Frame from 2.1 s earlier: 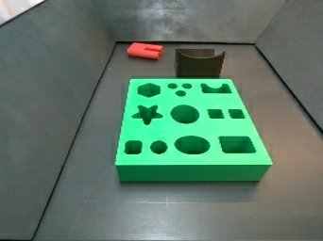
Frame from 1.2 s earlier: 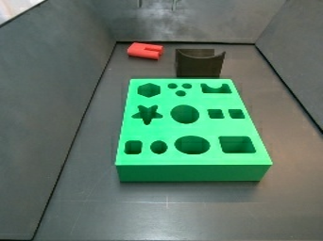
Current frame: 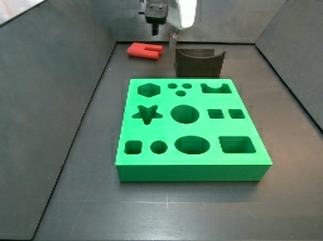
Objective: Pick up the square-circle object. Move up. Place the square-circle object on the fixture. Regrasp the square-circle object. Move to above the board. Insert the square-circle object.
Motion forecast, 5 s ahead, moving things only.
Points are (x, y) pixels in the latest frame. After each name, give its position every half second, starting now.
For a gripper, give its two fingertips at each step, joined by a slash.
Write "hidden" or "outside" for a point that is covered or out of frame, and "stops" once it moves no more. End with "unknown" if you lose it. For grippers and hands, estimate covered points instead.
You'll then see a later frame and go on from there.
red square-circle peg: (145, 51) (145, 51) (145, 51) (145, 51) (145, 51) (145, 51) (145, 50) (145, 49) (145, 40) (144, 32) (144, 16)
gripper: (173, 47)/(157, 37) (175, 52)/(166, 40) (168, 50)/(164, 40) (156, 52)/(156, 41) (153, 58)/(159, 48) (152, 60)/(159, 50) (155, 58)/(158, 53) (154, 56)/(158, 52) (155, 53)/(158, 48) (155, 39)/(158, 35) (155, 21)/(159, 18)

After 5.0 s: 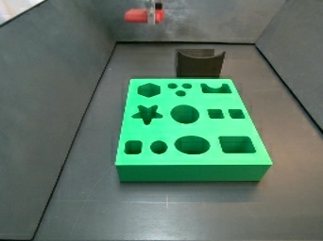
red square-circle peg: (144, 16) (143, 1) (153, 1) (171, 4) (184, 5) (192, 4) (200, 1) (200, 1) (202, 3) (203, 23) (201, 45)
gripper: (155, 21)/(159, 18) (154, 2)/outside (168, 3)/(168, 0) (190, 7)/(183, 4) (204, 8)/(193, 6) (210, 3)/(196, 4) (211, 2)/(196, 4) (210, 3)/(195, 3) (209, 7)/(194, 7) (206, 36)/(192, 35) (204, 58)/(192, 58)

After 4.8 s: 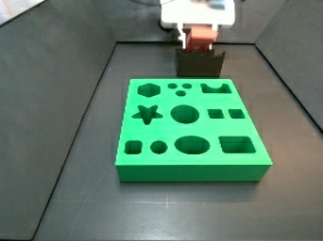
red square-circle peg: (201, 39) (201, 53) stops
gripper: (205, 50)/(192, 50) (205, 62)/(192, 62) (215, 57)/(186, 56) (219, 36)/(189, 36) (225, 18)/(192, 17) (232, 3)/outside (230, 3)/outside (229, 1)/outside outside outside outside

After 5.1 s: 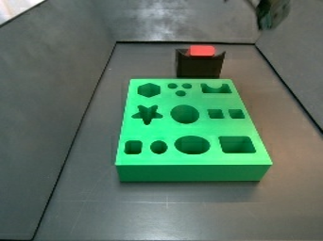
red square-circle peg: (200, 54) (200, 54) (200, 54) (200, 54) (206, 28) (213, 5) hidden hidden hidden hidden hidden
gripper: (223, 3)/(188, 1) (216, 29)/(185, 28) (213, 48)/(184, 48) (205, 56)/(192, 56) (213, 33)/(199, 33) (223, 3)/(208, 3) outside outside outside outside outside

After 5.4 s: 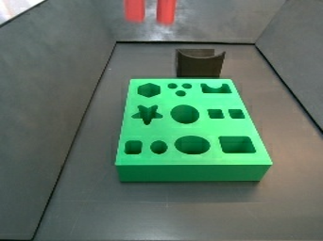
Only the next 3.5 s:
red square-circle peg: (150, 3) (150, 42) (148, 79) (143, 106) (139, 116) (140, 121) (135, 126) (130, 132)
green board with shaped holes: (189, 128) (189, 128) (189, 128) (189, 128) (189, 128) (187, 128) (183, 129) (179, 130)
gripper: outside (169, 33)/(140, 31) (167, 83)/(138, 84) (156, 109)/(130, 111) (154, 118)/(127, 120) (162, 116)/(136, 119) (152, 121)/(126, 123) (146, 137)/(121, 138)

